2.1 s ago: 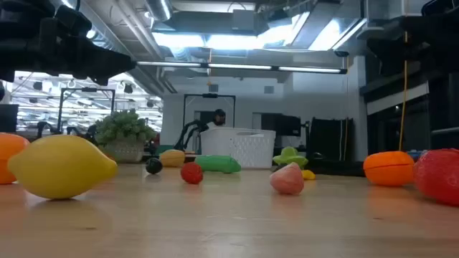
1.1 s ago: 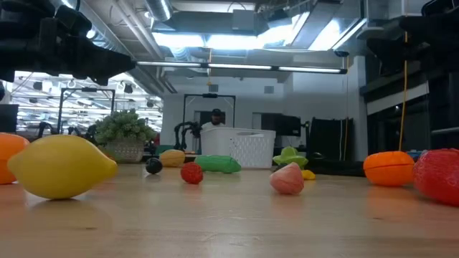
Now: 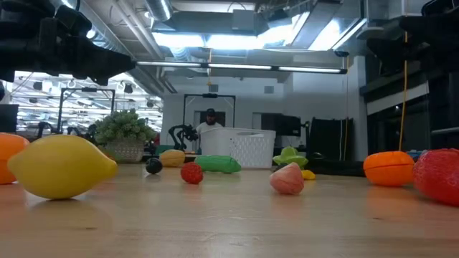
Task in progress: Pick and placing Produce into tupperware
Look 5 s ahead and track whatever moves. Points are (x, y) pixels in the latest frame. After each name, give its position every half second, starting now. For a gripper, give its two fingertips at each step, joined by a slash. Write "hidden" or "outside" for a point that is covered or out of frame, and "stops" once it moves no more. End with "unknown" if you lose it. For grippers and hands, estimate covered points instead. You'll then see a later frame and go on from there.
robot's left gripper: (134, 66)/(130, 61) (134, 66)/(130, 61) (134, 66)/(130, 61) (134, 66)/(130, 61) (134, 66)/(130, 61) (133, 67)/(127, 63) (155, 65)/(150, 61) (170, 70)/(166, 65) (163, 85)/(157, 80) stops
robot's right gripper: (400, 25)/(368, 43) (400, 25)/(368, 43) (400, 25)/(368, 43) (400, 25)/(368, 43) (400, 26)/(368, 44) (392, 44)/(364, 60) (368, 38)/(349, 52) (358, 55)/(339, 67) (355, 70)/(335, 82) (354, 72)/(334, 84) (354, 60)/(334, 78)

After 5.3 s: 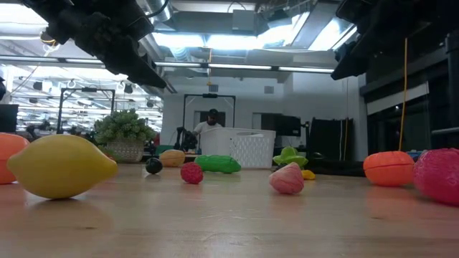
orange toy pumpkin: (389, 169) (389, 169) (389, 169) (389, 169) (389, 169) (389, 169) (389, 169) (388, 169) (380, 162) (348, 127) (318, 88)
robot's right gripper: (354, 57)/(335, 77) (351, 59)/(331, 79) (369, 78)/(344, 90) (384, 115)/(361, 121) (404, 142)/(379, 144) (410, 172)/(385, 167) (407, 184)/(382, 176) (403, 183)/(383, 176) (393, 181)/(376, 176) (359, 155)/(348, 155) (313, 80)/(310, 86)

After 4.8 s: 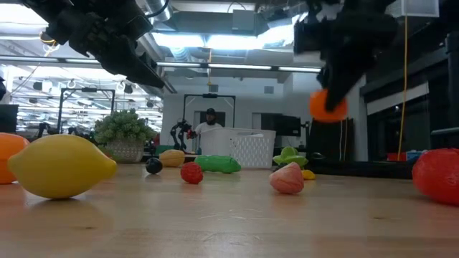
orange toy pumpkin: (328, 105) (303, 61) (298, 66) (292, 72) (286, 77) (270, 79) (249, 94) (241, 106) (245, 102) (241, 109) (234, 127)
robot's left gripper: (162, 84)/(155, 81) (155, 68)/(149, 65) (146, 61)/(140, 57) (149, 60)/(143, 57) (157, 75)/(154, 72) stops
robot's right gripper: (327, 106)/(322, 112) (300, 68)/(297, 74) (296, 82)/(294, 89) (295, 57)/(287, 68) (278, 79)/(277, 85) (267, 77)/(269, 82) (237, 102)/(240, 103) (238, 112)/(237, 112) (249, 105)/(244, 105) (243, 109)/(239, 108) (237, 134)/(232, 132)

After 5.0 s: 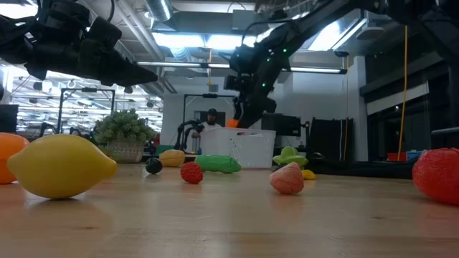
robot's left gripper: (157, 78)/(154, 76) (157, 78)/(154, 76) (157, 78)/(154, 76) (157, 78)/(154, 76) (156, 81)/(153, 79) (155, 86)/(152, 83) (155, 86)/(151, 84) (160, 68)/(156, 65) (137, 100)/(131, 100) (106, 118)/(95, 119) (106, 118)/(96, 119)
robot's right gripper: (237, 134)/(232, 132) (236, 138)/(232, 136) (235, 138)/(232, 135) (235, 138)/(232, 135) (236, 112)/(235, 113) (234, 96)/(230, 100) (237, 79)/(236, 84) (285, 60)/(282, 67) (292, 73)/(289, 78) stops

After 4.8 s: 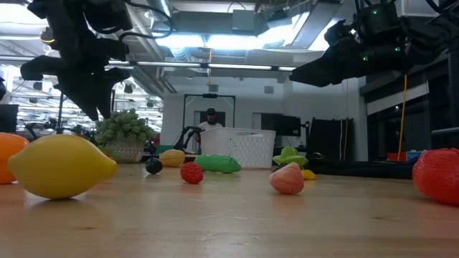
robot's left gripper: (107, 118)/(96, 119) (101, 120)/(91, 121) (104, 120)/(82, 122) (100, 121)/(68, 125) (88, 137)/(51, 140) (89, 139)/(54, 142) (96, 137)/(63, 142) (94, 140)/(60, 144) (88, 150)/(54, 154) (91, 154)/(58, 160) (88, 154)/(55, 160)

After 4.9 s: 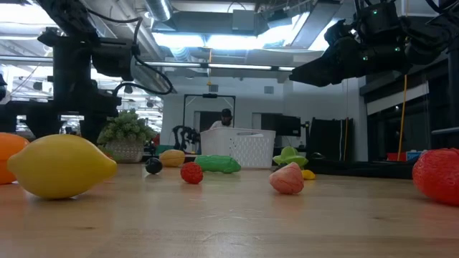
purple toy grapes: hidden hidden hidden hidden (145, 131) (193, 86) (199, 69) (200, 78) (223, 83) (237, 92) (237, 92)
robot's left gripper: (88, 154)/(55, 160) (86, 154)/(58, 159) (83, 154)/(63, 158) (94, 152)/(76, 157) (154, 131)/(145, 132) (201, 79)/(198, 77) (202, 65)/(200, 60) (199, 71)/(198, 68) (228, 83)/(230, 81) (239, 88)/(243, 86) (237, 93)/(240, 90)
robot's right gripper: (291, 73)/(288, 78) (291, 73)/(288, 78) (291, 73)/(288, 78) (291, 73)/(288, 78) (292, 73)/(288, 78) (295, 74)/(289, 80) (304, 70)/(292, 76) (305, 60)/(294, 66) (300, 67)/(292, 73) stops

